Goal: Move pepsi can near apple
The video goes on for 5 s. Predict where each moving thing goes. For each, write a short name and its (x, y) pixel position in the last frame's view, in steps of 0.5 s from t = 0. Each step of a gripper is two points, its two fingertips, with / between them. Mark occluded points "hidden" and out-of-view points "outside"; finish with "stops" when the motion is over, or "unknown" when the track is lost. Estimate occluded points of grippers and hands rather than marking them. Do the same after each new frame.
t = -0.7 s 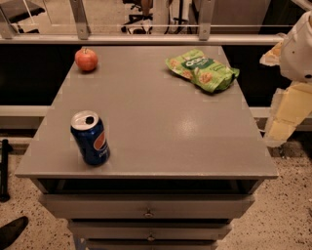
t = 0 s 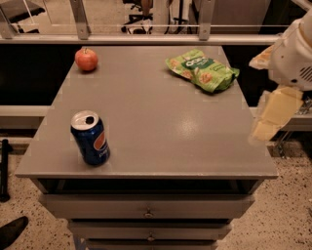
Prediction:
blue pepsi can: (91, 138) (91, 138) (91, 138) (91, 138) (91, 138) (91, 138) (91, 138) (89, 136) (85, 129) (94, 119) (119, 104)
robot gripper with yellow fingers: (255, 141)/(251, 64) (205, 140)/(210, 71) (168, 139)/(178, 74) (150, 139)/(160, 76) (136, 145)/(149, 83) (114, 152)/(130, 92) (97, 156)/(116, 98) (83, 155)/(103, 104) (70, 144)/(88, 112) (81, 133)/(99, 101) (106, 120)/(124, 86)

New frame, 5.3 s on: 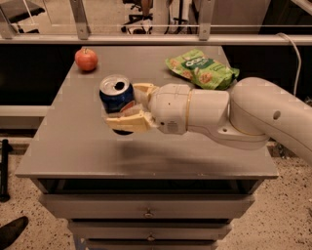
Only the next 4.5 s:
blue pepsi can: (119, 105) (122, 96) (129, 73) (120, 61) (111, 48) (108, 50) (105, 52) stops
robot gripper with yellow fingers: (106, 121)/(124, 86) (109, 110)/(127, 80) (118, 84)/(134, 60) (110, 69)/(124, 49) (101, 55)/(114, 38) (98, 56)/(111, 40) (95, 57)/(108, 41) (95, 62)/(113, 39) (95, 68)/(117, 37) (104, 69)/(122, 33)

